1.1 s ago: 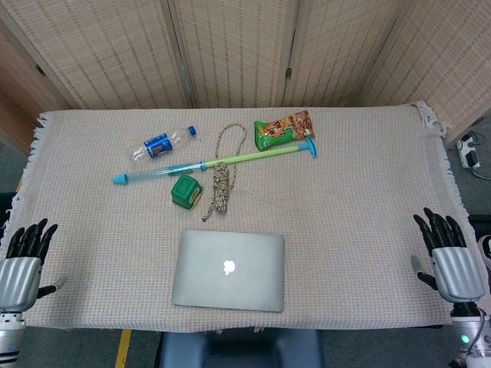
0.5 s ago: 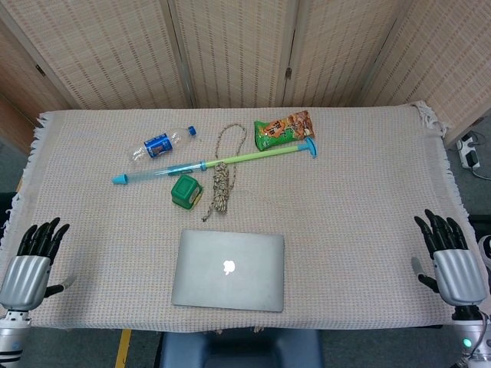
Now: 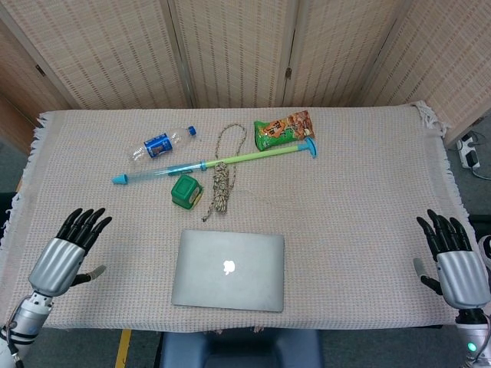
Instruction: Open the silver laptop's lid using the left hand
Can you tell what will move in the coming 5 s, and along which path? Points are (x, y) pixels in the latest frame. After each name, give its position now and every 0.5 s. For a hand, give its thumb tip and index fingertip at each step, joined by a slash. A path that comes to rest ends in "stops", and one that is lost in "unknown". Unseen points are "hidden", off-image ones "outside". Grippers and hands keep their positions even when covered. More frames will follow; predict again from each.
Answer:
silver laptop: (229, 270) (229, 270) (229, 270) (229, 270) (229, 270) (229, 270) (230, 269) (231, 261) (231, 252) (231, 246) (230, 245)
left robot hand: (105, 267)/(111, 218) (157, 286)/(182, 246) (197, 305)/(230, 272) (220, 310)/(255, 282) (226, 312)/(261, 282) (228, 310)/(260, 277) (227, 309)/(258, 276) (229, 301)/(256, 275) (229, 284)/(253, 263) (230, 264)/(251, 245) (228, 255)/(248, 234)
right robot hand: (416, 258)/(417, 218) (410, 258)/(410, 218) (404, 258)/(402, 217) (400, 258)/(398, 218) (400, 258)/(397, 219) (402, 259)/(400, 219) (401, 260)/(399, 220) (394, 264)/(391, 224) (370, 281)/(359, 243) (334, 309)/(310, 276) (311, 313)/(284, 290)

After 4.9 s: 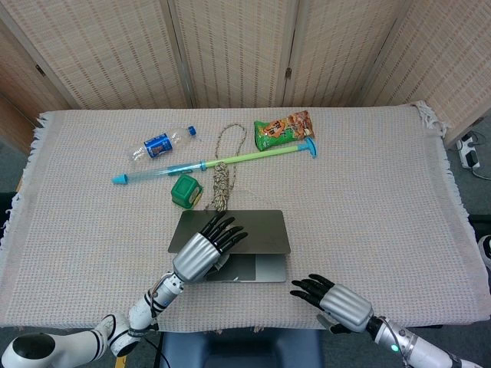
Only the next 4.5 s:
silver laptop: (230, 245) (230, 245) (231, 244) (229, 242) (227, 240) (226, 235) (222, 223) (216, 215) stops
left robot hand: (229, 255)/(248, 234) (228, 255)/(247, 232) (227, 251)/(246, 227) (222, 239)/(239, 212) (211, 221)/(227, 191) (198, 199)/(210, 166) (184, 181)/(192, 147) (162, 171)/(165, 136) (147, 185)/(150, 148) (85, 214)/(80, 176)
right robot hand: (318, 315)/(290, 292) (285, 303)/(258, 284) (277, 301)/(251, 283) (275, 298)/(250, 280) (273, 296)/(248, 277) (270, 293)/(245, 274) (269, 291)/(244, 271) (269, 290)/(244, 271) (275, 287)/(250, 267) (351, 260)/(333, 230)

